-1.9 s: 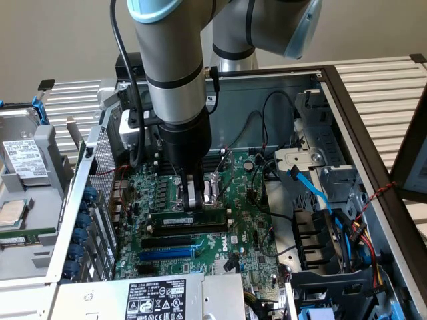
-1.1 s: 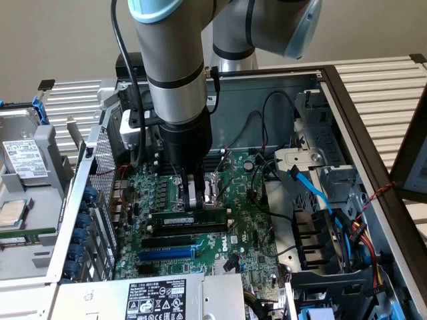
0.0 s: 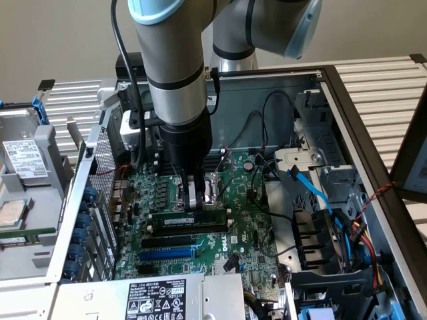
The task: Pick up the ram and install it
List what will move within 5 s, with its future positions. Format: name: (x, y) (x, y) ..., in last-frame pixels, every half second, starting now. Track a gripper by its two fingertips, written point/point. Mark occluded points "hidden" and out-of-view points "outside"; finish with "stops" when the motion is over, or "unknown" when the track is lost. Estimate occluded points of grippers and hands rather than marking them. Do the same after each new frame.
black robot gripper: (199, 217)/(198, 213) (199, 217)/(198, 214) (199, 217)/(198, 214) (199, 217)/(198, 214) (199, 217)/(198, 214) (199, 220)/(198, 211) (199, 222)/(197, 209) (199, 222)/(197, 209) (198, 218)/(196, 206) (196, 215)/(195, 203) (194, 213)/(193, 201)

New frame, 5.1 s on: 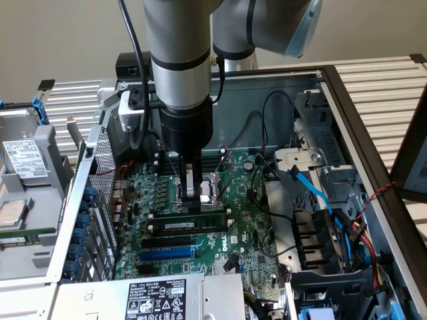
black robot gripper: (194, 213)/(193, 201) (194, 213)/(193, 201) (194, 212)/(193, 202) (194, 212)/(193, 205) (194, 211)/(193, 207) (194, 211)/(193, 209) (197, 213)/(196, 211) (199, 217)/(198, 215) (199, 219)/(199, 217) (198, 215)/(197, 213) (194, 213)/(193, 211)

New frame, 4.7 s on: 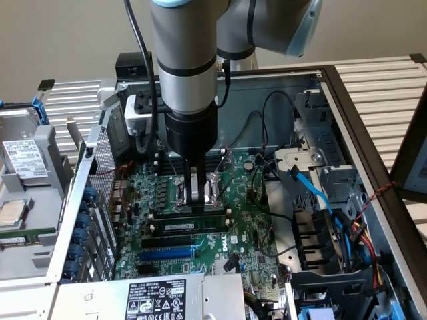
black robot gripper: (197, 214)/(197, 211) (192, 213)/(191, 210) (189, 213)/(188, 210) (188, 213)/(187, 210) (187, 215)/(186, 212) (186, 218)/(185, 215) stops

